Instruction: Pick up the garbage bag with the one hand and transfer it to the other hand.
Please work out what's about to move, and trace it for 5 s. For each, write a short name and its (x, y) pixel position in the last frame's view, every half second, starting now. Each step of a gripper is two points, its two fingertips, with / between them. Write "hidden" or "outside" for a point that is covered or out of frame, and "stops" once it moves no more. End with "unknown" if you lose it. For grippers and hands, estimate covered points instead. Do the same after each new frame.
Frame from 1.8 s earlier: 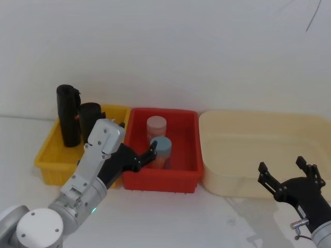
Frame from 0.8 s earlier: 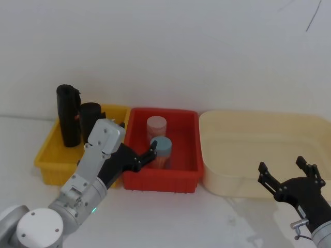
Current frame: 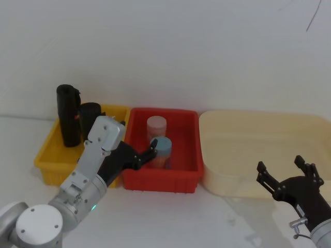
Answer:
black garbage bag roll: (95, 134) (95, 134) (95, 134) (95, 134) (95, 134) (95, 133) (95, 132) (96, 132) (99, 133) (101, 134) (101, 134)
left gripper: (123, 122)/(155, 141) (98, 107)/(134, 124) (68, 97)/(106, 115) (34, 105)/(71, 123) (42, 107)/(75, 121) (70, 105)/(94, 117) (91, 105)/(111, 117) (101, 108)/(117, 117) (106, 110)/(117, 118) stops
right gripper: (261, 164)/(298, 158) (234, 151)/(270, 143) (206, 141)/(240, 129) (180, 136)/(214, 122) (171, 133)/(203, 119) (168, 130)/(199, 118) (164, 129)/(194, 118) (155, 134)/(185, 121) (146, 139)/(175, 124) (138, 142)/(166, 126) (141, 144)/(169, 126)

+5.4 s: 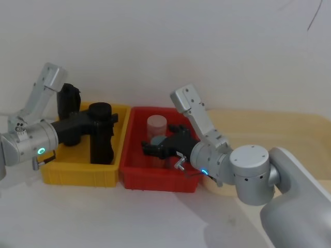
black garbage bag roll: (101, 134) (101, 134) (101, 134) (101, 134) (104, 122) (109, 101) (114, 80) (129, 63) (151, 58) (161, 59) (163, 60)
toothpick jar with blue lid: (160, 152) (159, 153) (157, 153) (156, 153) (159, 142) (166, 122) (172, 102) (200, 91) (233, 95) (251, 103) (250, 121)
left gripper: (108, 112)/(116, 118) (108, 112)/(116, 118) (108, 112)/(116, 118) (108, 112)/(116, 118) (110, 98)/(119, 105) (114, 76)/(124, 83) (118, 54)/(129, 62) (133, 37)/(143, 44) (154, 32)/(164, 39) (165, 32)/(175, 40) (167, 33)/(178, 41)
right gripper: (144, 145)/(171, 127) (145, 149)/(167, 132) (145, 153)/(163, 138) (146, 155)/(161, 140) (149, 142)/(165, 128) (156, 120)/(172, 107) (163, 98)/(180, 86) (191, 85)/(208, 75) (225, 90)/(242, 80) (243, 99)/(260, 89) (249, 106)/(272, 95)

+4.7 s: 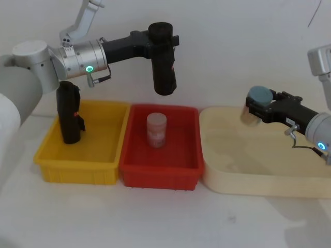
toothpick jar with blue lid: (256, 105) (246, 132) (242, 142) stops
right gripper: (248, 101)/(265, 91) (250, 109)/(276, 98) (244, 109)/(274, 97) (219, 99)/(248, 84) (193, 88)/(221, 73) (178, 82)/(205, 66) (170, 78)/(197, 62) (162, 74)/(189, 58) (155, 70)/(182, 55) (148, 66)/(176, 54) (142, 61)/(169, 51)

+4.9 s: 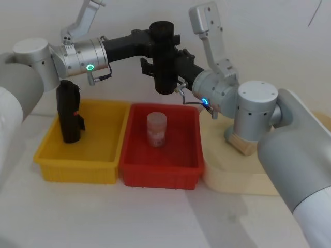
black garbage bag roll: (164, 58) (164, 58) (160, 59) (159, 61) (166, 59) (172, 56) (199, 56) (239, 58) (274, 66) (284, 100) (295, 134)
left gripper: (168, 32)/(178, 39) (168, 32)/(178, 39) (168, 32)/(178, 40) (168, 34)/(178, 42) (167, 33)/(180, 44) stops
right gripper: (143, 61)/(170, 51) (140, 60)/(166, 50) (144, 58)/(160, 50) (144, 61)/(159, 53) (151, 58)/(166, 50) (158, 56)/(173, 47) (184, 55)/(199, 47) (223, 56)/(239, 48) (254, 58)/(272, 49) (256, 60)/(279, 50) (258, 62)/(287, 52)

